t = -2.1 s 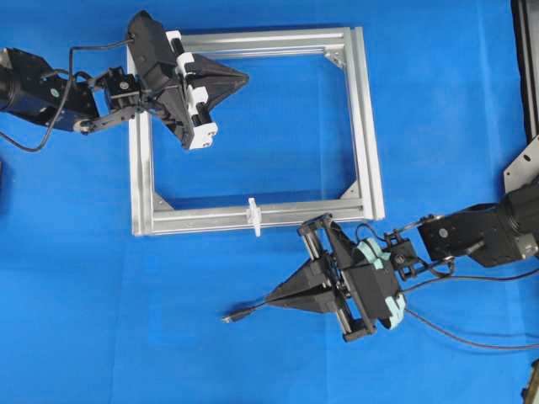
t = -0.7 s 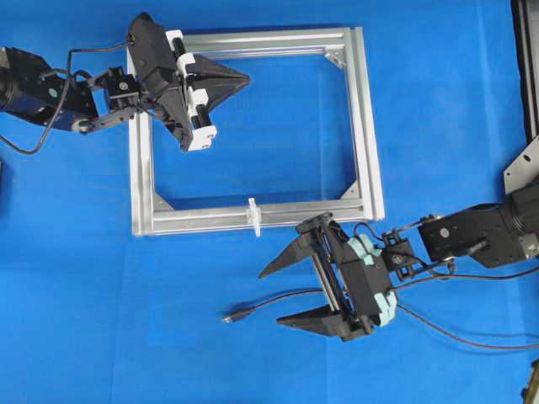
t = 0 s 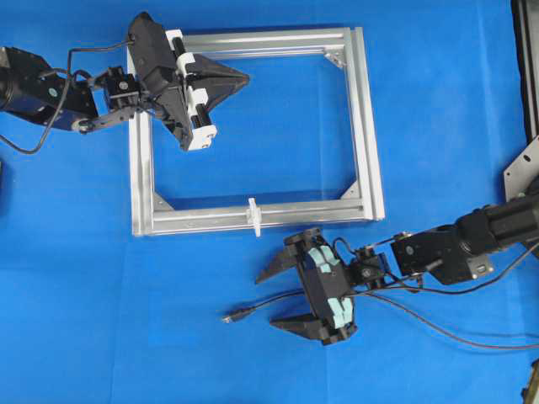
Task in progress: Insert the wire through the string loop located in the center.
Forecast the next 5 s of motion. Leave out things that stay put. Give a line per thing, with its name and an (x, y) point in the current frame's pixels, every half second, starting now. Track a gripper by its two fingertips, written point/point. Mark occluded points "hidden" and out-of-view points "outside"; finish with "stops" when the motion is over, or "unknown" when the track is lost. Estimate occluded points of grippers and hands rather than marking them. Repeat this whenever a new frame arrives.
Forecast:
black wire with USB plug: (381, 303) (381, 302) (381, 300) (382, 296) (384, 292) (384, 292) (384, 292) (390, 288) (408, 278) (421, 261) (418, 233)
robot's right gripper: (271, 332)/(256, 280) (265, 317)/(260, 299) (262, 308)/(262, 306) (266, 306)/(265, 305) (271, 304)/(270, 303) (271, 304)/(270, 303) (271, 304)/(270, 303) (271, 303)/(271, 302) (312, 287)/(312, 285) (332, 278)/(331, 277) (321, 226)/(321, 224)

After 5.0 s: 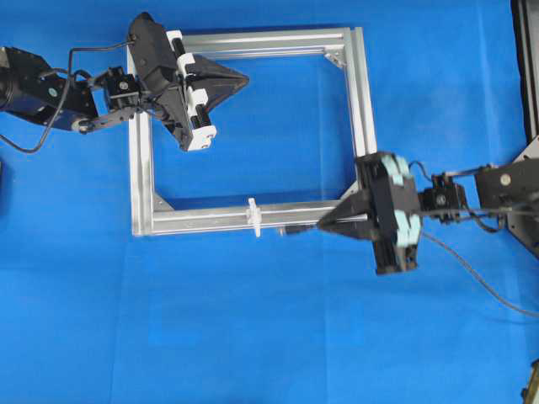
black wire with USB plug: (418, 233) (420, 225) (420, 223) (420, 223) (420, 223) (420, 223) (420, 223) (409, 227) (391, 233) (382, 239) (379, 240)
robot's right gripper: (321, 226)/(321, 225) (320, 209)/(320, 208) (320, 209)/(320, 208) (320, 209)/(320, 208) (320, 210)/(320, 208) (320, 209)/(320, 208) (320, 209)/(320, 208) (305, 212)/(305, 210) (272, 214)/(272, 212) (256, 215)/(256, 214) (255, 217)/(255, 216)

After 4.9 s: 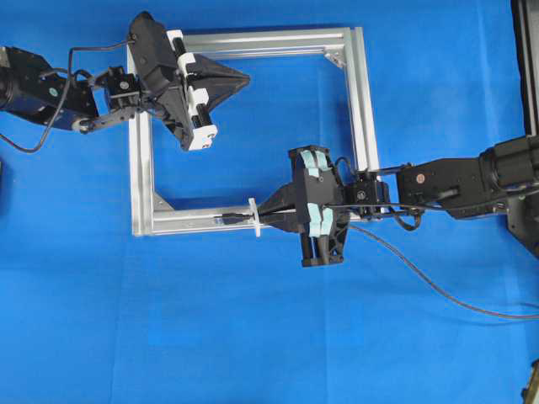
robot's left gripper: (247, 83)/(248, 86) (247, 125)/(247, 128) (237, 221)/(237, 224) (238, 214)/(237, 221) (238, 191)/(236, 247) (236, 195)/(235, 249) (235, 195)/(235, 248) (235, 193)/(236, 246) (235, 193)/(235, 246) (232, 199)/(233, 232) (232, 211)/(232, 219)

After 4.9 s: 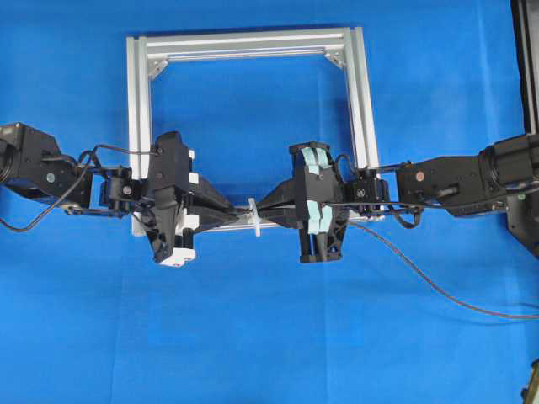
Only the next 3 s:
black wire with USB plug: (379, 238) (380, 236) (372, 239) (351, 251) (330, 260) (326, 263) (326, 269)
robot's left gripper: (232, 211)/(232, 218) (232, 211)/(232, 219) (232, 209)/(232, 216) (200, 205)/(201, 212) (142, 201)/(142, 208) (119, 207)/(118, 214) (118, 194)/(116, 228)
robot's right gripper: (255, 215)/(255, 214) (257, 221)/(256, 210) (258, 245)/(256, 188) (258, 246)/(257, 188) stops

